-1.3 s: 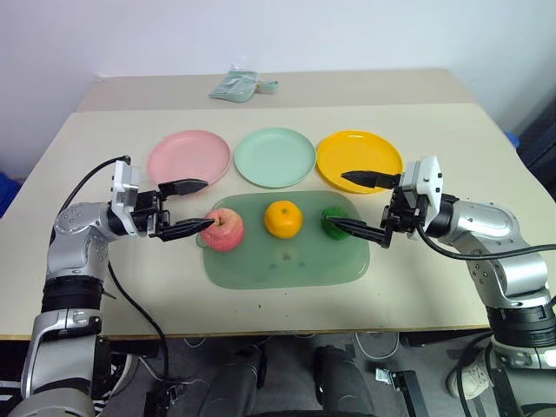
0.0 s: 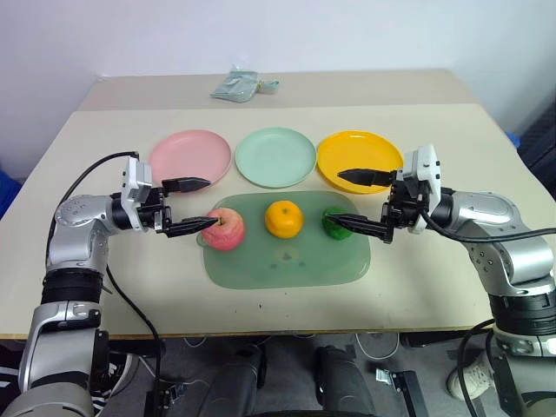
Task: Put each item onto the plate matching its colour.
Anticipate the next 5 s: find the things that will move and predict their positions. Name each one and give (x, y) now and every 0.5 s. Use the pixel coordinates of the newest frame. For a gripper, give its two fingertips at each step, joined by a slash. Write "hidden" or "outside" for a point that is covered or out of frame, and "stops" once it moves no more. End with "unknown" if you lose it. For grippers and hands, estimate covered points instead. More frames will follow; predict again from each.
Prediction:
red apple: (222, 229) (222, 229) (219, 218) (198, 170) (190, 152) (187, 159) stops
orange: (283, 219) (283, 219) (283, 219) (283, 219) (283, 219) (280, 219) (277, 219) (277, 219) (277, 219) (311, 186) (353, 146)
left gripper: (211, 182)/(219, 219) (228, 198)/(233, 236) (226, 194)/(233, 228) (194, 149)/(216, 167) (178, 134)/(208, 141) (209, 153)/(228, 173) (230, 168)/(239, 200) (232, 179)/(237, 214) (230, 188)/(234, 225) (239, 188)/(245, 224) (250, 187)/(260, 221)
right gripper: (337, 175)/(324, 216) (338, 186)/(330, 229) (337, 183)/(329, 227) (337, 151)/(317, 188) (336, 138)/(310, 170) (321, 151)/(299, 186) (307, 159)/(288, 197) (296, 170)/(277, 205) (282, 192)/(265, 223) (314, 169)/(296, 194) (357, 136)/(338, 151)

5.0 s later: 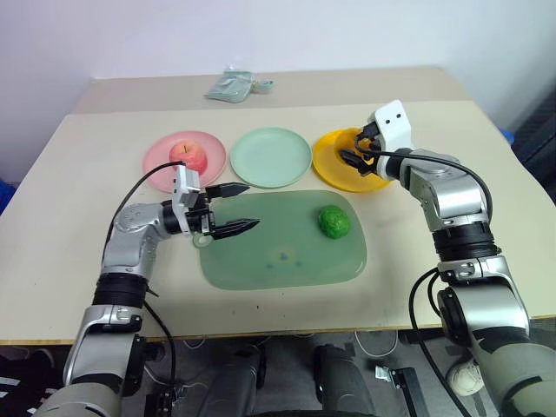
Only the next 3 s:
red apple: (188, 159) (184, 161) (184, 161) (182, 161) (181, 162) (181, 162) (175, 162)
orange: (353, 146) (356, 161) (356, 164) (354, 164) (352, 164) (352, 164) hidden
green lime: (334, 222) (331, 222) (331, 222) (328, 212) (308, 181) (256, 144) (263, 158)
left gripper: (250, 187)/(260, 221) (251, 179)/(265, 213) (247, 194)/(255, 230) (242, 198)/(249, 234) (230, 185)/(242, 218) (212, 166)/(235, 191) (222, 166)/(242, 196)
right gripper: (357, 136)/(338, 151) (358, 146)/(337, 164) (345, 169)/(324, 194) (335, 181)/(316, 205) (314, 166)/(295, 188) (263, 135)/(244, 153) (284, 102)/(255, 123)

